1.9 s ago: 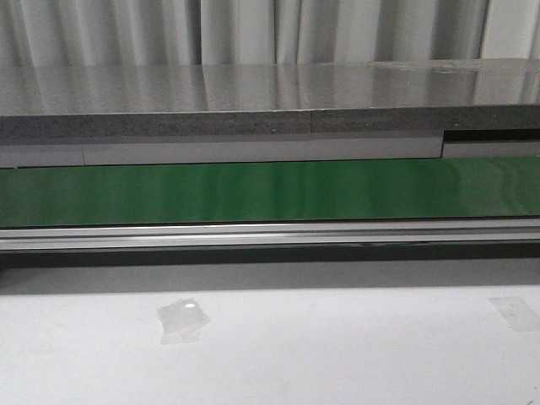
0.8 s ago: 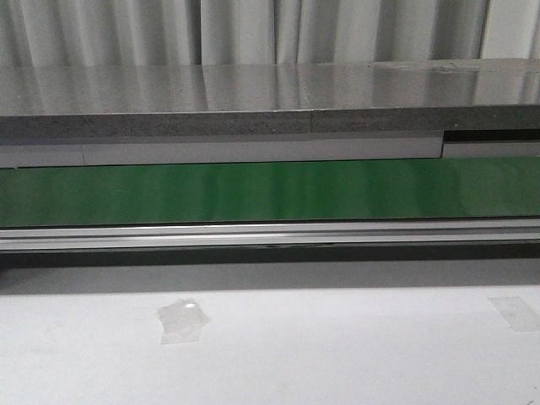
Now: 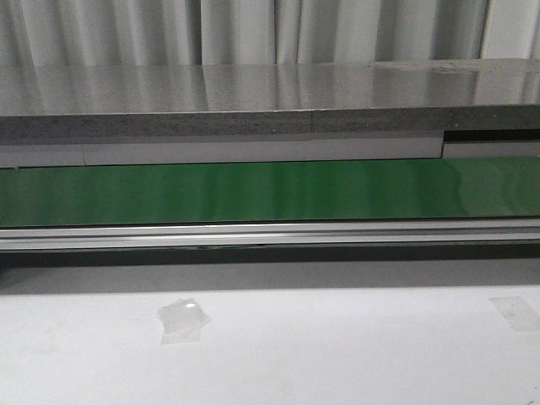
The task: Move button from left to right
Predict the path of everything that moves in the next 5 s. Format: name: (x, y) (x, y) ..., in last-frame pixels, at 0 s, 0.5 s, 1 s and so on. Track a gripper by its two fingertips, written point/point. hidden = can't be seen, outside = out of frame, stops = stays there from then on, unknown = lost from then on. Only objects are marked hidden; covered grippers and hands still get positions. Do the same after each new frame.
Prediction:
yellow and black push button: hidden hidden hidden hidden hidden (7, 176) (32, 180) (57, 184) (95, 183) (133, 182) (173, 181)

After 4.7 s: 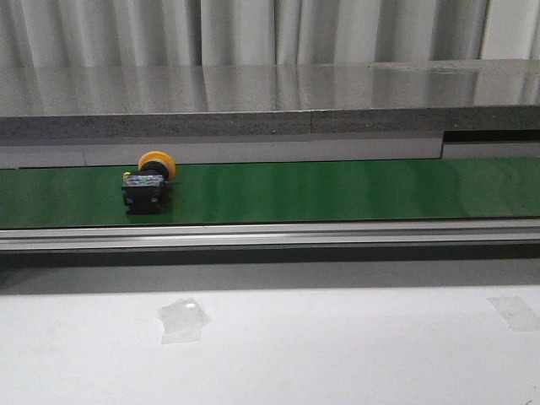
yellow and black push button: (148, 181) (189, 181) (229, 180) (269, 180) (310, 179) (348, 177) (386, 176) (420, 176) (456, 175) (480, 174) (492, 153)
robot's right gripper: outside outside outside outside outside outside outside (501, 108)/outside (464, 153)/(518, 146) (460, 198)/(506, 191) (467, 180)/(500, 174)

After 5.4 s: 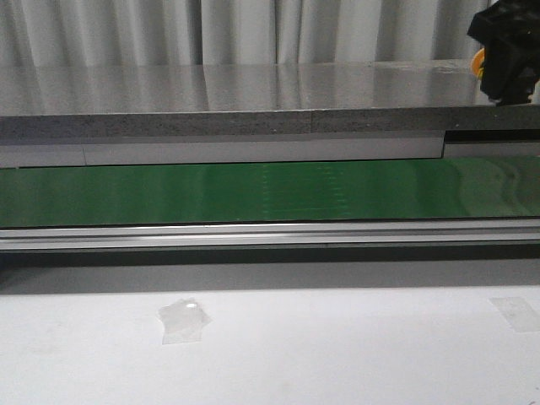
robot's right gripper: (490, 94)/(521, 83) outside outside outside outside outside outside outside outside outside outside

